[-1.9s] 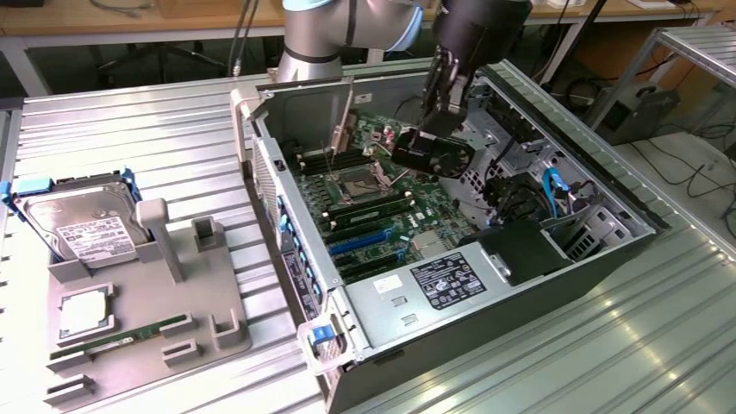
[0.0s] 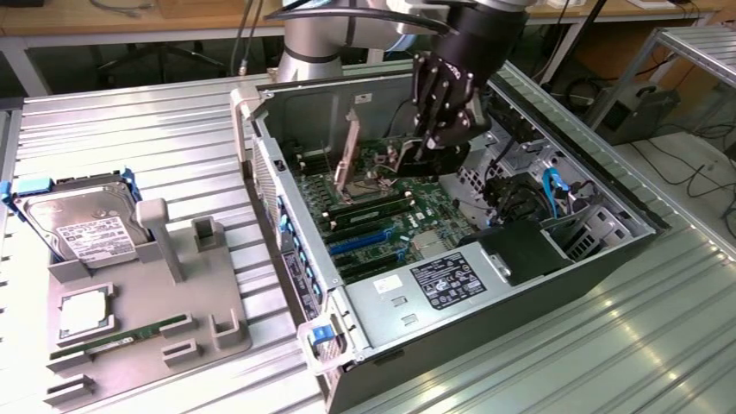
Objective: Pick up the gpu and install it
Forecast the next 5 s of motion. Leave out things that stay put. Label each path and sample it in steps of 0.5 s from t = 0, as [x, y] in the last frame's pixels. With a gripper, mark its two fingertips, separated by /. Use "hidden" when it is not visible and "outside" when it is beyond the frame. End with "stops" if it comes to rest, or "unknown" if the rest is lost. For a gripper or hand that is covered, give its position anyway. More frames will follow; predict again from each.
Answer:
black graphics card with metal bracket: [414, 159] [409, 163] [399, 171] [391, 179] [388, 186] [386, 193] [383, 199] [381, 205] [379, 211] [379, 215] [377, 218]
gripper: [418, 148]/[424, 158] [415, 154]/[422, 163] [407, 161]/[413, 170] [395, 170]/[401, 180] [394, 178]/[399, 188] [393, 186]/[398, 196] [392, 194]/[397, 204] [390, 199]/[395, 208] [385, 207]/[391, 216] stops

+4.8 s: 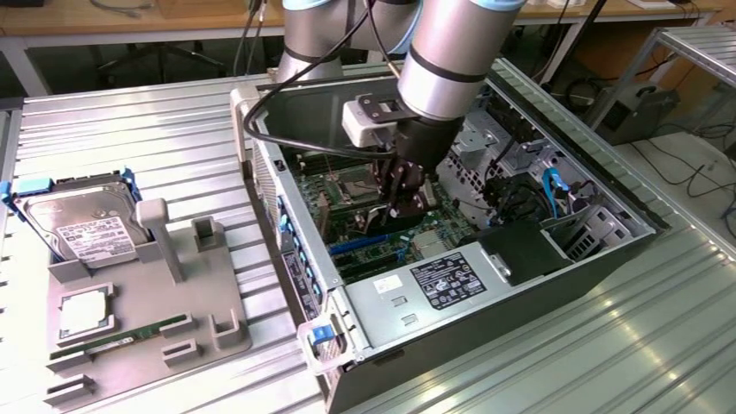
black graphics card with metal bracket: [378, 217] [375, 219] [372, 220] [368, 220] [367, 221] stops
gripper: [384, 212]/[389, 221] [381, 213]/[386, 223] [376, 211]/[381, 220] [374, 212]/[379, 221] [372, 214]/[377, 223] stops

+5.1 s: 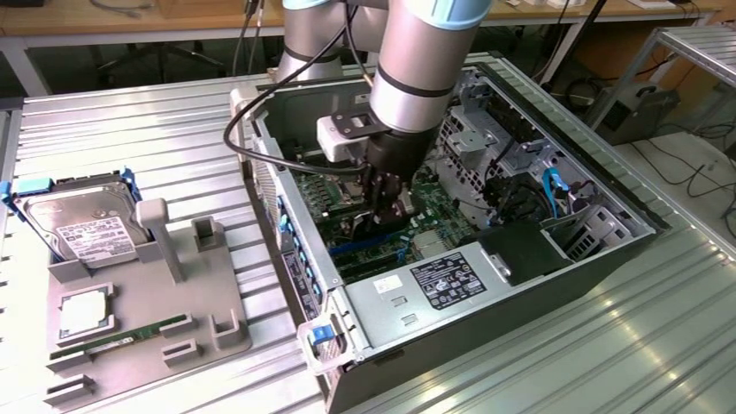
gripper: [369, 218]/[374, 227] [368, 218]/[373, 228] [367, 220]/[372, 229] [366, 222]/[371, 231] [366, 222]/[371, 231] [366, 222]/[371, 232] [366, 222]/[371, 232] [365, 222]/[371, 232] [365, 219]/[372, 232] [367, 204]/[375, 218] [363, 202]/[367, 209]

